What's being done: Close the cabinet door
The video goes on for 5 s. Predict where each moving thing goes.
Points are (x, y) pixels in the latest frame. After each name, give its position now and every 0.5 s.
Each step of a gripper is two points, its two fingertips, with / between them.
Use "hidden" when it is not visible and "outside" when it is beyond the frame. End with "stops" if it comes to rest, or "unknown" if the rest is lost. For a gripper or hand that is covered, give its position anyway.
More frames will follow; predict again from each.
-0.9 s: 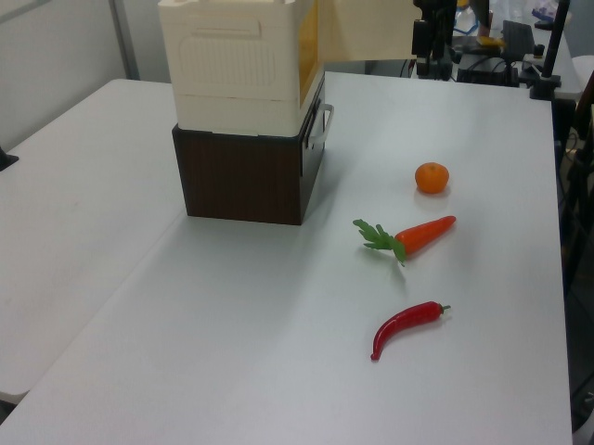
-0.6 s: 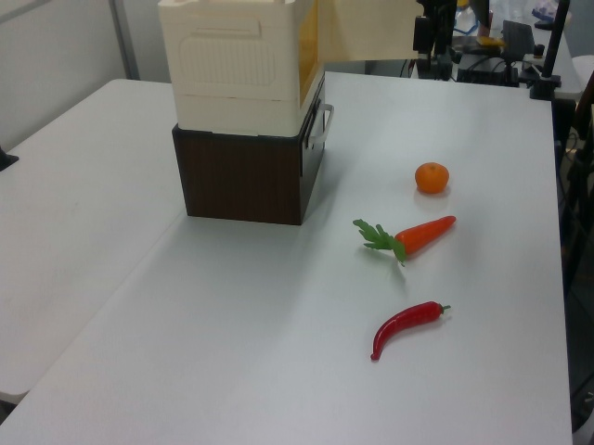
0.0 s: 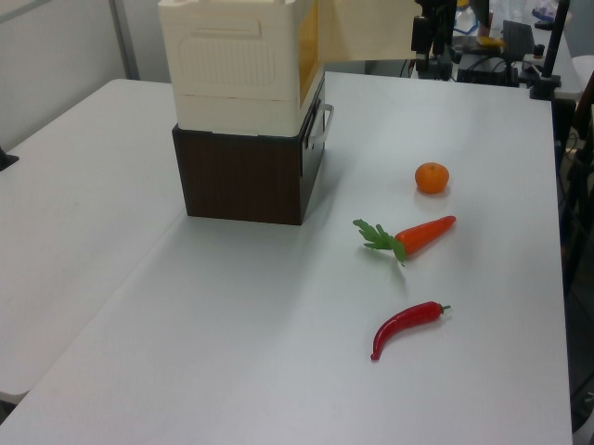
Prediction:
cream cabinet door: (379, 26) (379, 26) (379, 26) (379, 26) (379, 26) (379, 26) (379, 26) (379, 32) (362, 41) (342, 45) (318, 49)
gripper: (437, 54)/(422, 70) (433, 60)/(422, 72) (429, 67)/(429, 67) (461, 55)/(461, 55) (481, 27)/(481, 27) (448, 8)/(448, 8) (420, 16)/(420, 16) (406, 33)/(406, 33) (379, 52)/(379, 52) (352, 55)/(352, 55) (319, 60)/(319, 60)

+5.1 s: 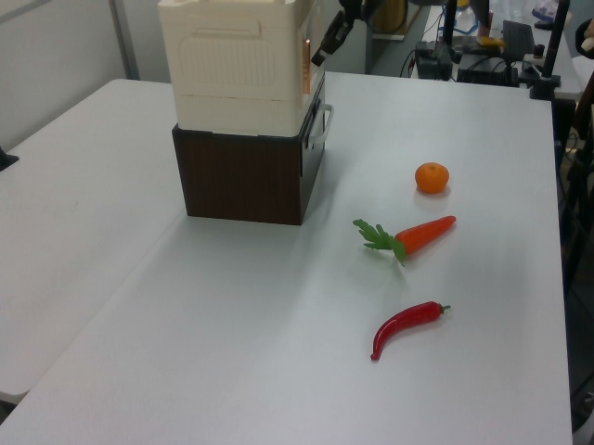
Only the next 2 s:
gripper: (314, 62)/(314, 62) (308, 60)/(308, 60) (351, 76)/(351, 76) (409, 95)/(408, 96) (423, 90)/(412, 102)

